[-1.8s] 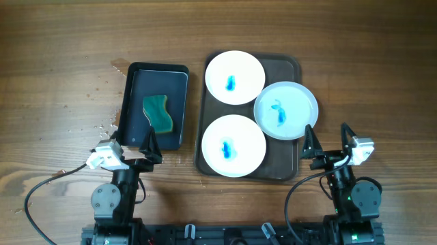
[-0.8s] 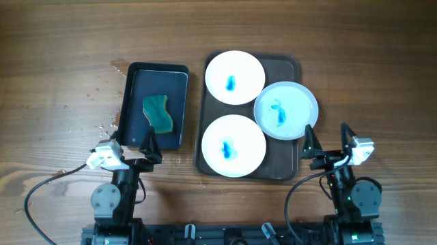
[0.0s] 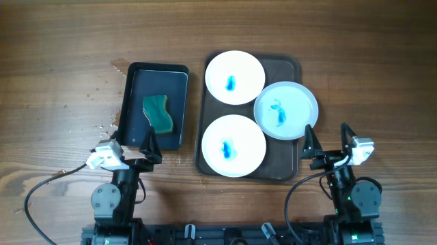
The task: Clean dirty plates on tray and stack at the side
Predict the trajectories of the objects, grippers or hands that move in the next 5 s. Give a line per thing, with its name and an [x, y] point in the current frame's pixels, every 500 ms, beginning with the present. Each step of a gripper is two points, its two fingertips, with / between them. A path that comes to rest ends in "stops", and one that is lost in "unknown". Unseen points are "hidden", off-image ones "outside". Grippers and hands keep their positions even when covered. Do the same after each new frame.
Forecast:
green and yellow sponge: [158, 114] [158, 114] [158, 114] [158, 114] [158, 114] [158, 114] [158, 114] [158, 114] [159, 115] [161, 116] [168, 117]
robot's left gripper: [118, 132]/[149, 127] [118, 132]/[149, 127] [118, 132]/[149, 127] [118, 132]/[149, 127] [118, 132]/[149, 127] [118, 132]/[149, 127] [118, 132]/[149, 127] [117, 123]/[150, 122] [129, 125]/[160, 112] [160, 119]/[161, 118] [159, 117]/[165, 115]
robot's right gripper: [309, 125]/[340, 125] [309, 125]/[340, 125] [309, 125]/[340, 125] [309, 125]/[340, 125] [309, 125]/[340, 125] [309, 125]/[340, 125] [309, 125]/[340, 125] [310, 120]/[341, 112] [279, 121]/[303, 125] [255, 139]/[271, 140] [255, 137]/[271, 138]

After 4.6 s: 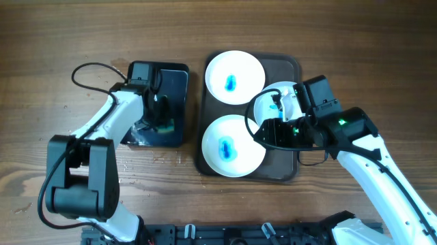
green and yellow sponge: [161, 116] [170, 118] [179, 119] [193, 122] [215, 124] [236, 127] [239, 130] [230, 133] [220, 136] [231, 126] [234, 135]
white plate: [234, 146] [233, 142] [233, 138] [234, 135] [235, 134] [237, 133] [236, 132] [234, 133] [232, 133] [234, 130] [234, 136]
pale blue plate: [286, 110] [287, 109] [289, 107] [290, 105] [292, 104] stops
robot's left gripper: [159, 121]/[163, 120] [163, 116]/[163, 116] [159, 113]/[159, 113] [210, 112]/[210, 112] [218, 132]/[218, 132] [245, 127]/[245, 127] [221, 136]/[221, 136] [245, 129]/[245, 129] [222, 135]/[222, 135] [218, 122]/[218, 122] [251, 134]/[251, 134]
robot's right gripper: [255, 139]/[271, 140] [255, 137]/[272, 138] [263, 143]/[268, 144] [263, 136]/[263, 136] [262, 136]/[262, 136] [266, 136]/[266, 136] [263, 138]/[263, 138] [263, 137]/[263, 137] [263, 137]/[263, 137] [263, 137]/[264, 137] [267, 138]/[267, 138]

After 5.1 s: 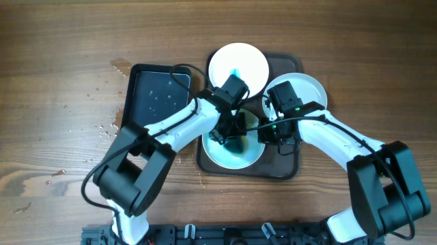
green and yellow sponge: [234, 138] [216, 135] [151, 115] [150, 123] [150, 123] [150, 123] hidden hidden [150, 123] hidden [150, 123]
white plate: [234, 138] [232, 137] [231, 135] [229, 102] [171, 70] [165, 69] [168, 71] [170, 71] [176, 72] [172, 74] [204, 63]
robot's left gripper: [238, 137]/[238, 137] [215, 129]/[215, 129] [145, 109]/[146, 109] [111, 111]/[137, 93] [86, 122]/[114, 97] stops
robot's right gripper: [264, 138]/[264, 138] [263, 138]/[263, 138] [261, 132]/[262, 132] [263, 100]/[263, 100] [201, 61]/[202, 61] [188, 65]/[188, 65] [186, 66]/[187, 66] [199, 54]/[199, 54] [199, 62]/[200, 62] [185, 68]/[185, 68] [201, 65]/[202, 65]

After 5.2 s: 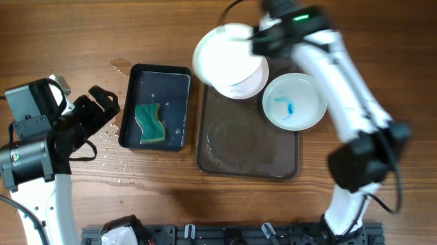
green and yellow sponge: [150, 123] [150, 123] [150, 123] [150, 123] [150, 123] [150, 123] [150, 128] [151, 132] [153, 114] [200, 119] [244, 131]
white plate: [227, 55] [275, 78] [323, 102] [352, 116] stops
pale blue plate: [294, 101] [293, 101] [292, 101] [283, 109] [262, 129] [255, 138] [253, 141] [253, 141] [253, 141] [252, 136] [249, 131]
robot's left gripper: [86, 123]/[114, 97] [86, 122]/[114, 97] [86, 122]/[114, 97] [86, 122]/[114, 97] [86, 122]/[114, 97] [127, 129]/[153, 115] [154, 130]/[154, 130] [145, 131]/[154, 126] [146, 105]/[146, 105] [204, 97]/[204, 97] [246, 129]/[246, 129]
robot's right gripper: [259, 49]/[259, 49] [409, 105]/[409, 106] [368, 123]/[376, 135] [310, 102]/[320, 105] [309, 122]/[309, 122] [285, 138]/[294, 140] [283, 132]/[289, 133] [283, 139]/[291, 142] [277, 129]/[288, 131] [279, 135]/[279, 135] [279, 135]/[279, 135]

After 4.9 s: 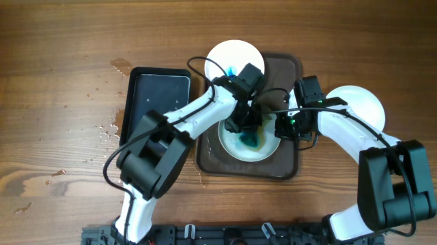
green and yellow sponge: [251, 132] [245, 130] [254, 130] [218, 124] [167, 115] [145, 129] [145, 129] hidden hidden hidden [145, 129]
pale blue plate: [250, 131] [248, 128] [249, 126] [247, 127] [246, 126] [226, 110] [164, 76] [163, 75] [163, 73] [163, 72] hidden
robot's left gripper: [254, 129]/[254, 129] [235, 119]/[235, 119] [256, 131]/[256, 131] [219, 123]/[219, 123] [144, 106]/[144, 106] [118, 119]/[138, 106] [61, 135]/[90, 104] stops
robot's right gripper: [279, 135]/[279, 135] [279, 134]/[279, 135] [280, 134]/[280, 134] [276, 134]/[277, 134] [283, 135]/[283, 135] [249, 97]/[249, 97] [197, 67]/[197, 67] [191, 66]/[192, 66] [186, 69]/[186, 69] [185, 64]/[185, 64] [248, 48]/[248, 48]

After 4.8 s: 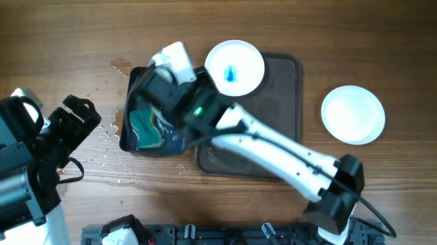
green and yellow sponge: [145, 129] [145, 129] [145, 129] [145, 129] [145, 129] [146, 131] [147, 132] [150, 125] [164, 121] [196, 124] [229, 126]
pale blue plate: hidden [366, 56] [351, 113] stops
white plate: [234, 68] [234, 68] [234, 68] [245, 83] [255, 98] [254, 114] [251, 126] [251, 126] [249, 125] [247, 124] [244, 122]
robot's left gripper: [61, 135]/[90, 104] [60, 135]/[90, 104] [60, 135]/[90, 104] [60, 135]/[90, 104] [60, 135]/[90, 104] [99, 136]/[124, 115] [151, 135]/[151, 135] [151, 131]/[154, 130] [168, 109]/[169, 109] [254, 116]/[254, 116] [225, 121]/[225, 121]
robot's right gripper: [198, 71]/[198, 71] [395, 81]/[395, 82] [352, 92]/[364, 103] [257, 67]/[270, 66] [294, 86]/[294, 86] [282, 138]/[290, 142] [288, 121]/[296, 123] [287, 126]/[297, 128] [276, 127]/[279, 128] [276, 127]/[276, 128] [273, 128]/[273, 128]

